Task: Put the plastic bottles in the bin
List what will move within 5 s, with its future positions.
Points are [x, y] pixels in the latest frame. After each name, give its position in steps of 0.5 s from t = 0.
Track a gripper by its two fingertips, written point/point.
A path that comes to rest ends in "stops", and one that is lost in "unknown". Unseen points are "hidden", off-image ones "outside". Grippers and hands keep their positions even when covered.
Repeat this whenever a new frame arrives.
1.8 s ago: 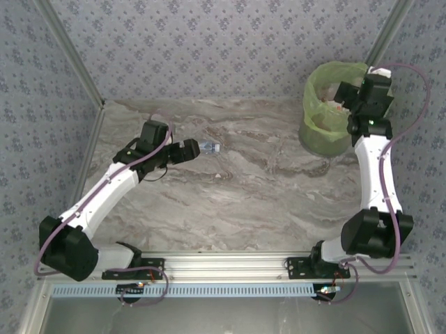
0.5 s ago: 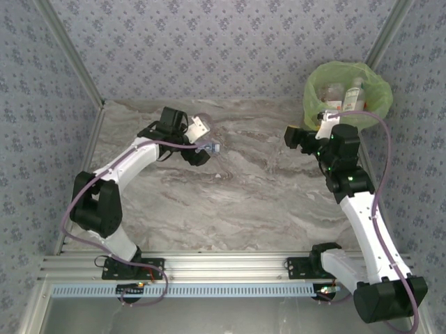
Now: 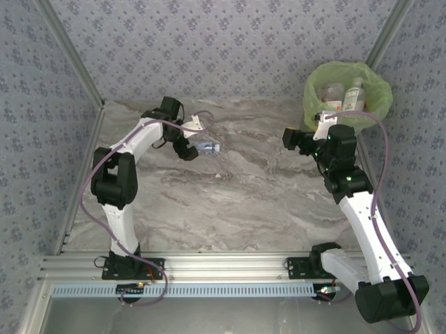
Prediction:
small clear bottle with blue label: [203, 148] [203, 148] [204, 145] [205, 143] [210, 145] [220, 154] [231, 164] [231, 164] [232, 164] [241, 156] [249, 148]
robot's left gripper: [187, 136]/[196, 154] [188, 142]/[194, 159] [189, 147]/[193, 160] [184, 146]/[188, 154] [206, 145]/[212, 151] [224, 162]/[229, 167] [230, 167]/[235, 171] [233, 169]/[237, 173] [234, 168]/[238, 172] [233, 166]/[239, 173] [227, 162]/[238, 173]
robot's right gripper: [288, 129]/[314, 130] [289, 130]/[316, 131] [289, 127]/[316, 128] [290, 127]/[317, 128] [275, 130]/[299, 134] [250, 135]/[272, 137] [235, 138]/[253, 141] [229, 140]/[244, 143] [233, 140]/[242, 142] [233, 140]/[242, 142] [236, 141]/[246, 142]

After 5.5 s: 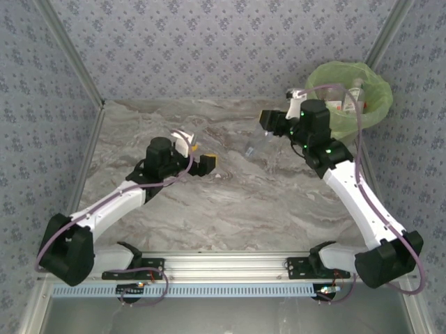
small clear bottle with blue label: [258, 141] [294, 116] [330, 91] [336, 89] [331, 90] [332, 86] [339, 79] [345, 75] stops
robot's left gripper: [198, 147]/[216, 156] [165, 147]/[189, 148] [160, 148]/[184, 147] [158, 149]/[182, 148] [157, 151]/[181, 149] [155, 151]/[179, 149] [152, 153]/[176, 150] [123, 153]/[149, 146] [106, 166]/[130, 157] [119, 163]/[143, 158] [120, 163]/[143, 158]
robot's right gripper: [263, 113]/[276, 113] [323, 75]/[339, 79] [357, 57]/[372, 65] [350, 63]/[365, 68] [337, 67]/[359, 76] [354, 76]/[379, 90] [353, 64]/[380, 76] [341, 94]/[368, 106] [316, 145]/[340, 152] [299, 166]/[323, 168] [299, 162]/[322, 163]

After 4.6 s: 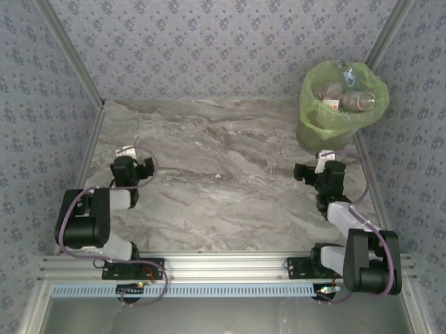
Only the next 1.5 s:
robot's right gripper: [300, 164]/[324, 166] [298, 161]/[322, 162] [301, 155]/[325, 157] [297, 159]/[320, 160]

